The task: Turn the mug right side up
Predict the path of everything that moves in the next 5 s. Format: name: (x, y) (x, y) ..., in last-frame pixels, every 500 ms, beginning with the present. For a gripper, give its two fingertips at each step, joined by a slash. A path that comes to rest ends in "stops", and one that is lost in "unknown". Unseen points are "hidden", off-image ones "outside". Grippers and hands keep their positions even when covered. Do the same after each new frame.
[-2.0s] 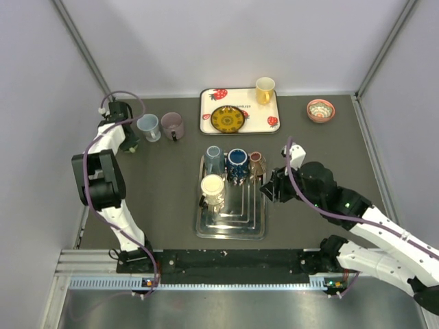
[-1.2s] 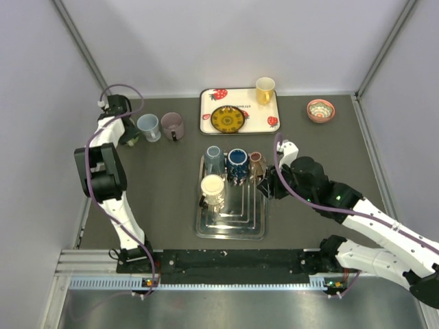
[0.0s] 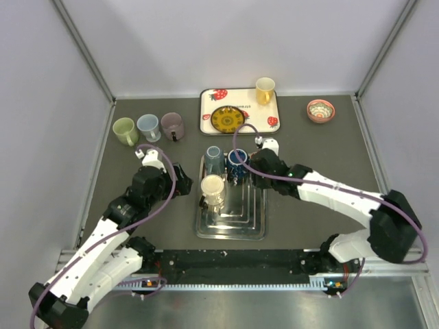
small brown mug: (257, 164) hidden hidden hidden hidden (253, 158) (242, 153) (236, 152) stops
robot's left gripper: (170, 185)/(192, 180) (172, 190)/(193, 186) (173, 190)/(193, 186) (173, 191)/(194, 187) (174, 190)/(194, 186) (187, 183)/(203, 179) (212, 180)/(215, 183) (227, 179)/(226, 182) (234, 168)/(233, 170) (236, 167)/(236, 167) (237, 168)/(237, 168)
robot's right gripper: (253, 180)/(264, 179) (255, 171)/(261, 171) (256, 171)/(260, 171) (259, 171)/(259, 171) (262, 170)/(263, 170) (259, 166)/(259, 166) (239, 169)/(240, 169) (234, 164)/(234, 164) stops

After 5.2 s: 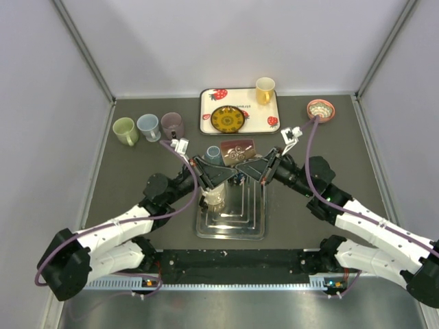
small brown mug: (238, 152) (239, 155) (234, 156) (223, 154) (186, 146) (150, 149) hidden hidden hidden hidden (119, 153)
robot's left gripper: (236, 169)/(236, 169) (236, 170)/(236, 170) (232, 171)/(232, 171) (222, 169)/(223, 170) (189, 161)/(189, 161) (154, 165)/(154, 164) (134, 166)/(134, 166) (125, 162)/(125, 162) (125, 163)/(125, 163) (117, 170)/(126, 164) (116, 154)/(128, 145)
robot's right gripper: (237, 165)/(237, 165) (236, 168)/(237, 167) (235, 172)/(237, 171) (235, 179)/(237, 178) (249, 182)/(251, 181) (256, 184)/(258, 182) (257, 184)/(260, 183) (257, 187)/(260, 186) (256, 188)/(259, 186) (256, 188)/(259, 186) (256, 185)/(263, 182)

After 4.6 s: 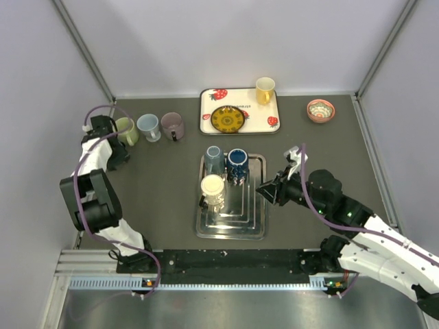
dark blue mug: (237, 164) (237, 164) (237, 164) (237, 164) (237, 164) (237, 164) (237, 164) (237, 164) (240, 164) (246, 162) (244, 155)
robot's left gripper: (115, 169)/(125, 162) (134, 155)/(147, 147) (159, 185)/(181, 177) (157, 189)/(178, 178) (157, 191)/(178, 181) (161, 191)/(181, 182) (163, 191)/(182, 182) (164, 192)/(184, 183) (165, 192)/(184, 183) (173, 185)/(190, 179) (210, 175)/(214, 179)
robot's right gripper: (256, 188)/(260, 186) (255, 183)/(264, 180) (234, 174)/(246, 172) (227, 169)/(238, 170) (232, 171)/(240, 172) (240, 175)/(249, 175) (239, 169)/(244, 169) (240, 172)/(242, 172) (242, 173)/(243, 173) (255, 176)/(256, 176) (247, 171)/(248, 171)

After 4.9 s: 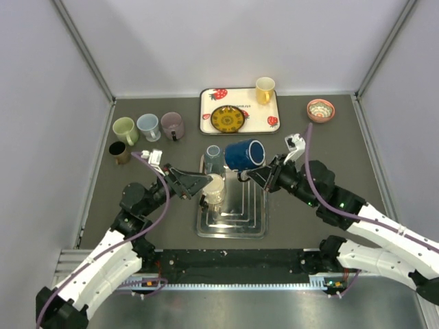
dark blue mug: (244, 156) (238, 153) (231, 153) (234, 148) (236, 147) (237, 150) (223, 145) (190, 138) (160, 147) (149, 154) (147, 155)
robot's left gripper: (206, 175)/(212, 177) (228, 182)/(230, 187) (233, 171)/(234, 175) (234, 167)/(234, 167) (236, 165)/(236, 165) (234, 168)/(234, 168) (223, 167)/(225, 167) (182, 149)/(185, 149) (151, 165)/(155, 164) (147, 168)/(150, 166) (145, 165)/(148, 164)
robot's right gripper: (248, 172)/(249, 172) (241, 169)/(241, 169) (236, 169)/(236, 169) (237, 167)/(237, 167) (239, 166)/(239, 165) (238, 172)/(239, 171) (236, 176)/(239, 173) (247, 184)/(251, 181) (255, 188)/(260, 186) stops

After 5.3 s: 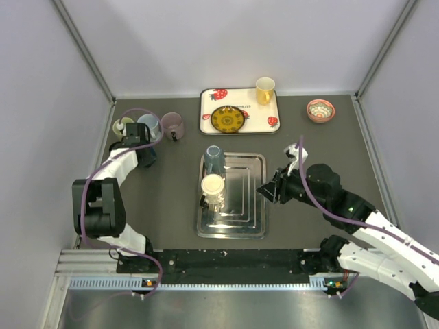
cream mug with black handle: (213, 190) (213, 190) (213, 190) (213, 190) (213, 190) (213, 189) (214, 189) (213, 188) (215, 176) (224, 162) (229, 158)
robot's left gripper: (145, 163)/(148, 162) (140, 164)/(150, 159) (161, 159)/(181, 153) (186, 191)/(205, 193) (195, 198)/(210, 204) (201, 197)/(211, 203) (204, 198)/(208, 200) (205, 198)/(206, 199) (203, 192)/(204, 193) (222, 179)/(223, 180) (228, 174)/(228, 175)
robot's right gripper: (257, 188)/(262, 185) (257, 188)/(263, 185) (245, 177)/(254, 174) (235, 184)/(244, 181) (245, 186)/(254, 182) (248, 188)/(257, 185) (249, 189)/(258, 186) (250, 190)/(259, 187) (251, 190)/(259, 187) (252, 198)/(259, 193) (248, 188)/(251, 182)

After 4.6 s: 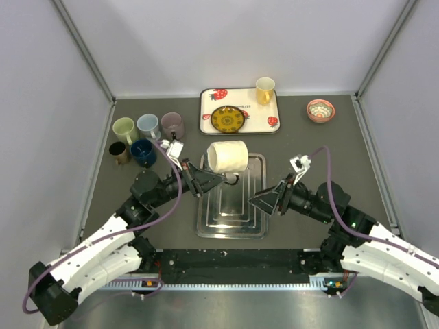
cream mug with black handle: (228, 158) (229, 158) (231, 158) (232, 158) (229, 155) (228, 157) (215, 130) (182, 147) (178, 152) (175, 156) (174, 158)
robot's left gripper: (225, 176)/(226, 177) (228, 175)/(228, 176) (230, 179)/(230, 180) (230, 179)/(230, 180) (228, 176)/(228, 177) (219, 177)/(221, 180) (175, 166)/(182, 164) (136, 175)/(143, 169) (128, 177)/(135, 172) (128, 180)/(135, 175) (131, 182)/(137, 177)
robot's right gripper: (249, 199)/(255, 194) (247, 185)/(250, 179) (234, 187)/(236, 180) (231, 183)/(232, 181) (230, 179)/(230, 179) (231, 181)/(232, 181) (222, 155)/(223, 155) (195, 165)/(196, 165) (183, 167)/(184, 166) (184, 171)/(185, 171) (182, 173)/(183, 173)

